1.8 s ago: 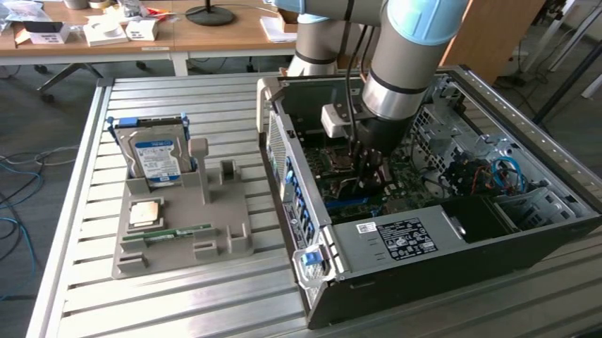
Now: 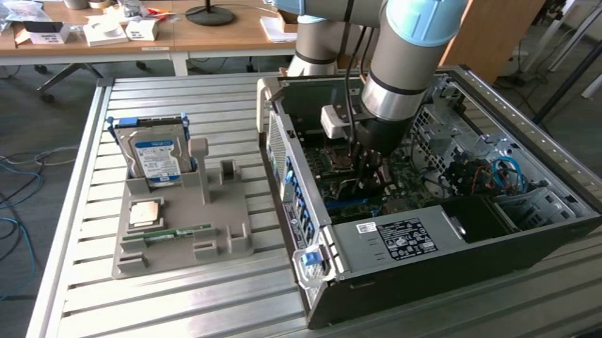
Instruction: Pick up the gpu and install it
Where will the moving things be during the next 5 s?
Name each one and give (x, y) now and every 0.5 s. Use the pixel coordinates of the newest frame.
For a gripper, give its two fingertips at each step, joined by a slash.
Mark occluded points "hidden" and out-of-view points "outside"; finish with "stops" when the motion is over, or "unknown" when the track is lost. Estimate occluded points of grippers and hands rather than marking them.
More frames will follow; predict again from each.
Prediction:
gripper: (355, 184)/(358, 192) (355, 185)/(358, 192) (355, 185)/(358, 192) (355, 185)/(358, 192) (355, 185)/(358, 192) (355, 185)/(358, 192) (354, 183)/(359, 194) (354, 182)/(359, 193) (356, 176)/(361, 186) (359, 170)/(364, 181) (361, 162)/(367, 173)

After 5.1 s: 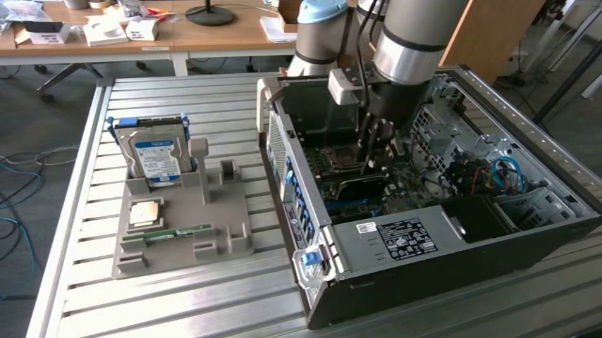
gripper: (362, 161)/(367, 172) (363, 159)/(368, 170) (364, 155)/(370, 165) (364, 153)/(370, 164) (364, 153)/(370, 164) (364, 153)/(370, 164) (366, 156)/(369, 162) stops

